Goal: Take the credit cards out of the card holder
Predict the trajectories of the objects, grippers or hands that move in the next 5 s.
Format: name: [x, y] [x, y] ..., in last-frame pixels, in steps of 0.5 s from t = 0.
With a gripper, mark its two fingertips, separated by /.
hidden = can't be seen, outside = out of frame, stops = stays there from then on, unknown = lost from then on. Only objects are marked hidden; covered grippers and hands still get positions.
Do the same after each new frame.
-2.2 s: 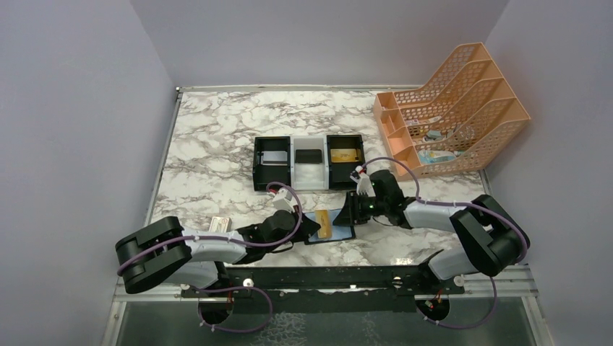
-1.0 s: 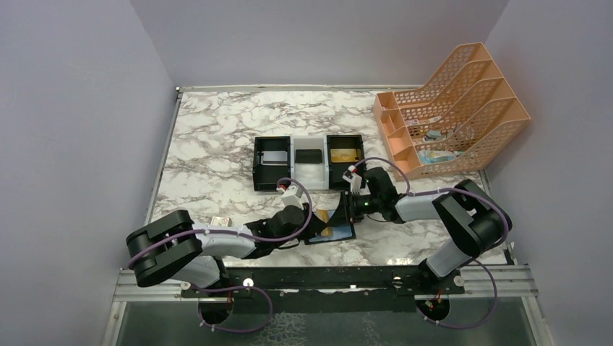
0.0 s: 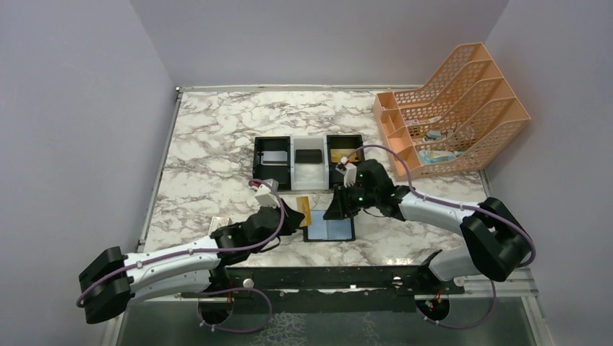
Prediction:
gold credit card: [304, 211] [300, 212] [308, 212] [316, 212] [322, 212] [327, 217] [331, 219] [332, 218] [333, 218] [335, 208] [342, 178]
robot's left gripper: [304, 215]/[304, 215] [299, 216]/[299, 216] [312, 218]/[312, 218] [315, 218]/[315, 218] [319, 217]/[319, 217] [324, 221]/[324, 221] [327, 224]/[327, 224] [328, 223]/[328, 223] [330, 223]/[330, 223] [328, 221]/[331, 222] [303, 216]/[318, 215]
robot's right gripper: [325, 216]/[327, 215] [334, 212]/[338, 211] [349, 196]/[364, 195] [340, 210]/[346, 204] [338, 216]/[339, 211] [338, 216]/[338, 213] [337, 216]/[337, 215] [335, 221]/[335, 221] [334, 221]/[334, 220] [331, 215]/[331, 215] [346, 170]/[346, 170]

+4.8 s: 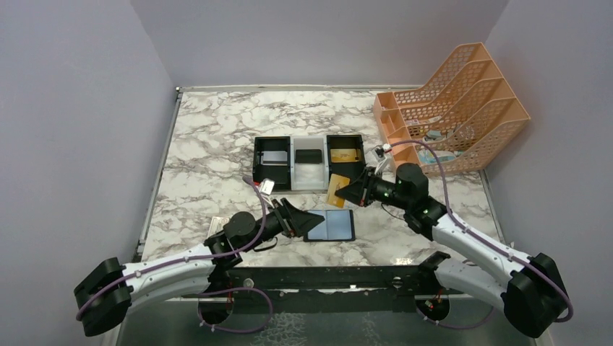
gold credit card: [337, 190] [348, 159] [345, 154] hidden hidden hidden hidden hidden hidden hidden hidden
robot's left gripper: [314, 217]/[323, 217] [295, 220]/[314, 220] [288, 224]/[311, 225] [287, 223]/[310, 225] [286, 224]/[309, 227] stops
robot's right gripper: [337, 191]/[337, 191] [352, 154]/[352, 154] [353, 151]/[353, 151] [351, 155]/[351, 155] [347, 149]/[347, 149] [340, 148]/[340, 147] [339, 148]/[340, 148] [341, 147]/[341, 147] [337, 146]/[337, 145] [339, 154]/[340, 149] [342, 154]/[343, 148]

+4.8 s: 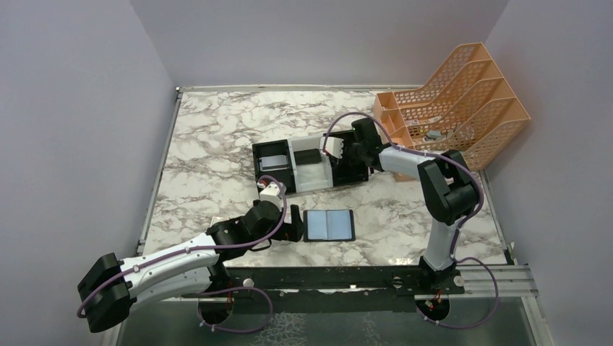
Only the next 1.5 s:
robot's left gripper: [282, 223]/[306, 227] [283, 222]/[307, 226] [271, 194]/[299, 194] [238, 183]/[266, 176]
robot's right gripper: [341, 156]/[342, 150] [344, 147]/[348, 140] [359, 168]/[367, 165] [363, 160]/[385, 155]

